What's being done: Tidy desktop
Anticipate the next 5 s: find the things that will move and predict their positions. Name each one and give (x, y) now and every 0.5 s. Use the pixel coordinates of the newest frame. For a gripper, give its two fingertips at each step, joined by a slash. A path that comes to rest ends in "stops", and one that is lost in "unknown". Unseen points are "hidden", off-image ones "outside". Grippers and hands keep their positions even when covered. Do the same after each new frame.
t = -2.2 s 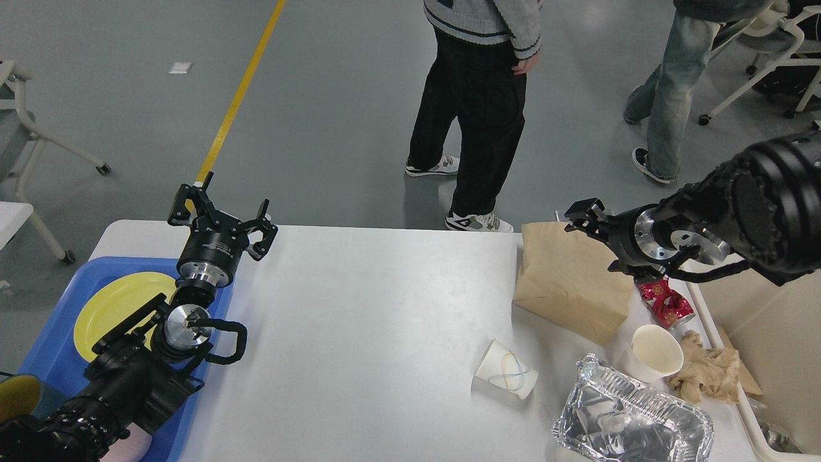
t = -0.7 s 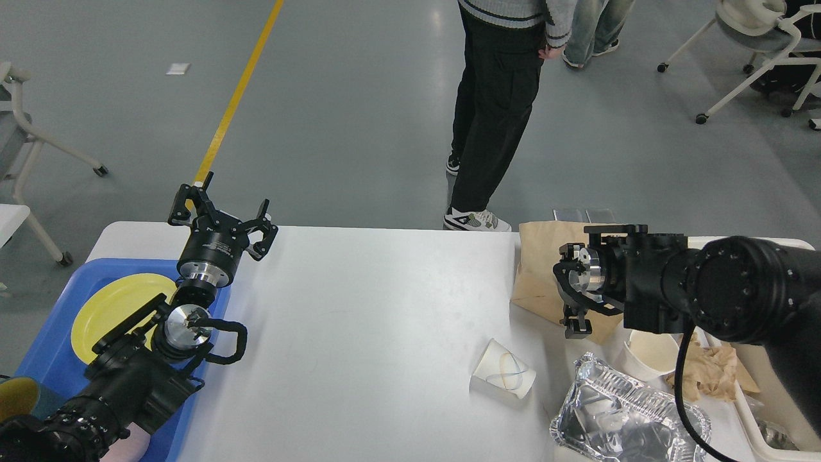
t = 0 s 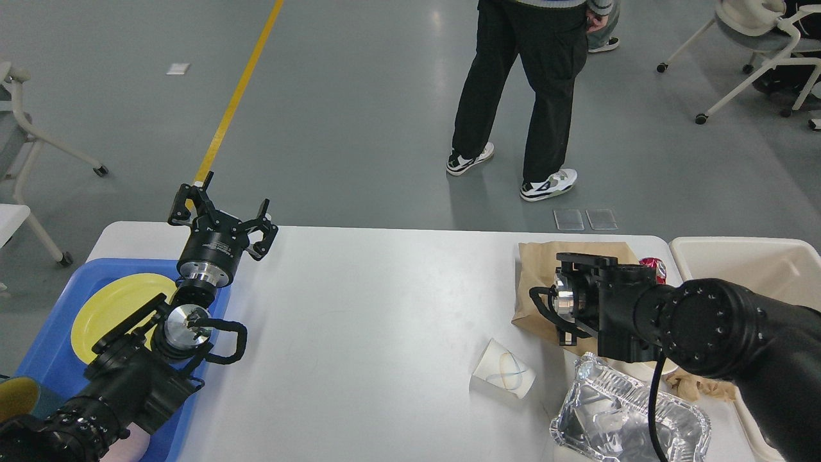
flat brown paper bag: (573, 296) (537, 247) (509, 205) (696, 206) (807, 282) (763, 369) (744, 354) (744, 354) (744, 354) (744, 354) hidden
robot's right gripper: (558, 307)/(558, 307) (537, 260)/(537, 260) (530, 225)/(530, 225) (722, 215)/(722, 215) outside outside (762, 213)/(814, 247) (580, 228)/(641, 239) (584, 300)/(646, 308) (577, 359)/(636, 375) (558, 378)/(612, 396)

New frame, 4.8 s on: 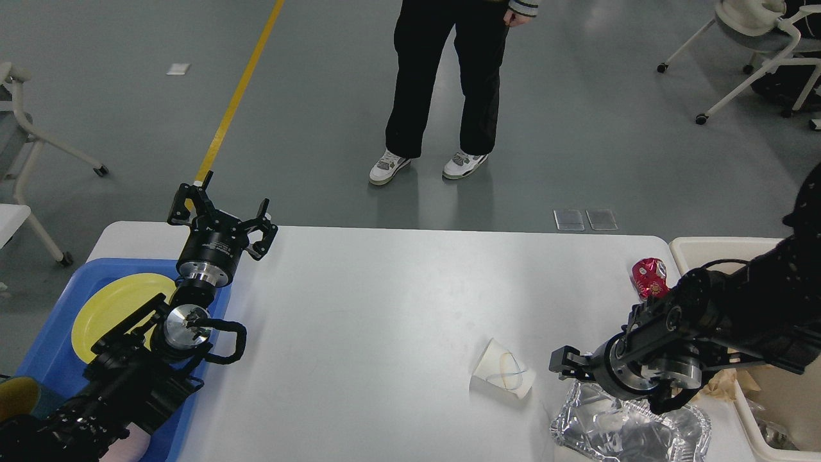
aluminium foil tray: (631, 416) (633, 416) (643, 427) (680, 418) (689, 349) (743, 295) (781, 345) (775, 397) stops
robot's right gripper: (562, 373)/(619, 391) (567, 388)/(595, 399) (580, 395)/(580, 395) (601, 413)/(601, 413) (606, 300)/(606, 300) (677, 239)/(677, 239) (763, 272)/outside (737, 242)/(795, 262) (601, 221)/(654, 245) (627, 295)/(686, 315) (676, 328)/(735, 352)

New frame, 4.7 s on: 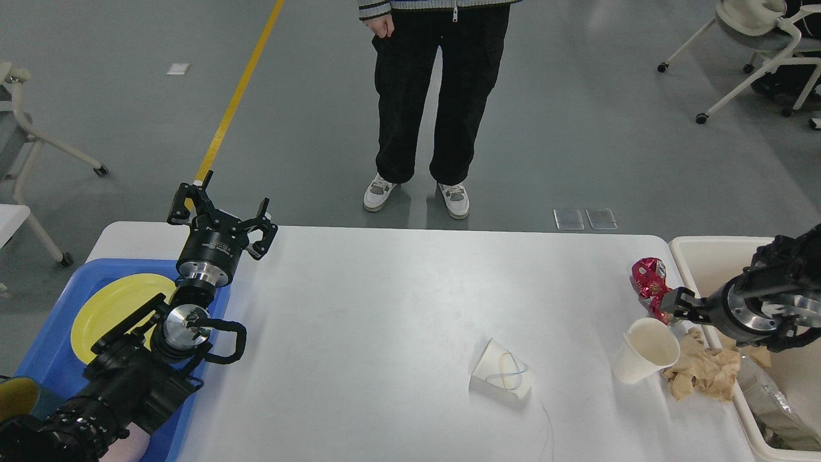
white paper cup: (645, 353) (639, 354) (636, 354) (636, 354) (632, 354) (611, 323) (575, 262) (627, 266) (712, 297) (772, 340) (762, 384)
robot's right gripper: (675, 318)/(735, 339) (664, 329)/(720, 354) (657, 315)/(712, 346) (640, 346)/(694, 375) (645, 366)/(645, 366) (639, 362)/(639, 362) (585, 277)/(585, 277) (615, 280)/(615, 280) (818, 303)/(820, 304) (784, 293)/outside (693, 212)/(741, 239)

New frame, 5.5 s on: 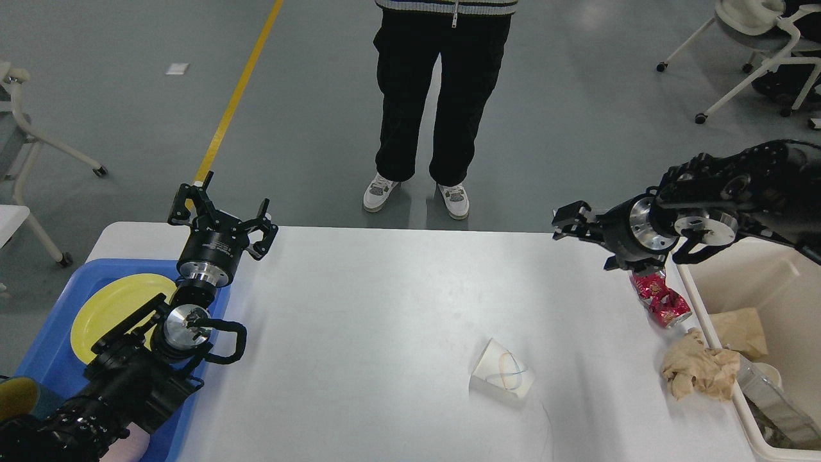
squashed patterned paper cup: (504, 371) (504, 371) (504, 371) (503, 370) (502, 368) (502, 363) (528, 305) (617, 269) (727, 283) (743, 325) hidden
robot's right gripper: (528, 271)/(580, 293) (505, 340)/(556, 361) (475, 330)/(519, 323) (475, 366)/(512, 339) (484, 378)/(514, 357) (506, 372)/(506, 372) (545, 305)/(545, 305) (542, 255)/(542, 255) (746, 291)/(746, 291) (759, 296)/(819, 318) (752, 248)/(809, 274)

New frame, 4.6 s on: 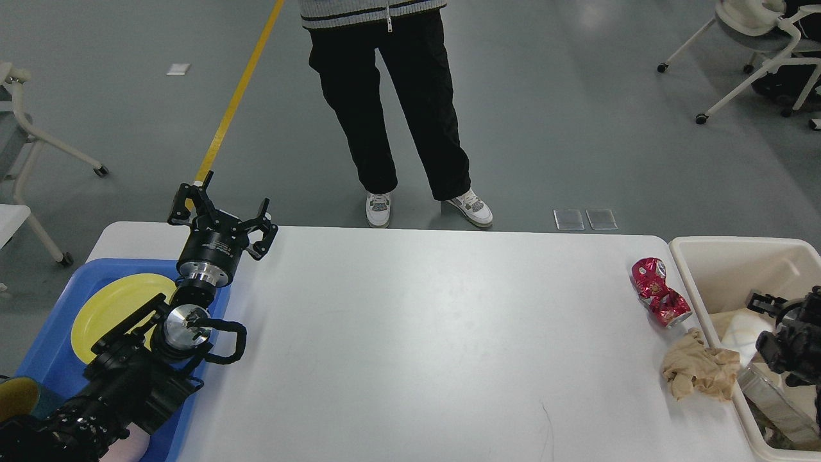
crushed red can: (659, 291) (659, 291) (659, 291) (659, 291) (659, 291) (657, 293) (655, 294) (621, 242) (605, 247) (667, 273) (753, 293)
robot's right gripper: (769, 299)/outside (726, 226)/(779, 254) (555, 274)/(610, 290) (648, 270)/(699, 290) (658, 286)/(706, 305) (667, 298)/(689, 307) (681, 312)/(681, 312) (671, 255)/(671, 255) (552, 270)/(552, 270) (731, 289)/(731, 289) (763, 307)/outside

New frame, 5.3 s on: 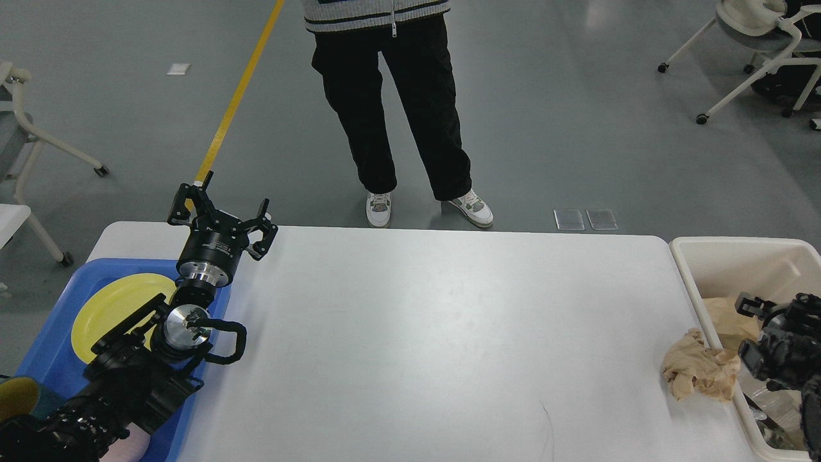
crumpled brown paper: (702, 368) (702, 368) (702, 368) (702, 368) (698, 368) (689, 368) (699, 365) (635, 277) (568, 283) (720, 277) (782, 305)
robot's right gripper: (766, 304)/outside (664, 235)/(715, 258) (537, 319)/(589, 330) (679, 329)/(736, 340) (688, 353)/(744, 364) (672, 351)/(713, 362) (700, 361)/(700, 361) (671, 269)/(671, 269) (545, 264)/(545, 264) (733, 249)/(733, 249) (773, 285)/outside

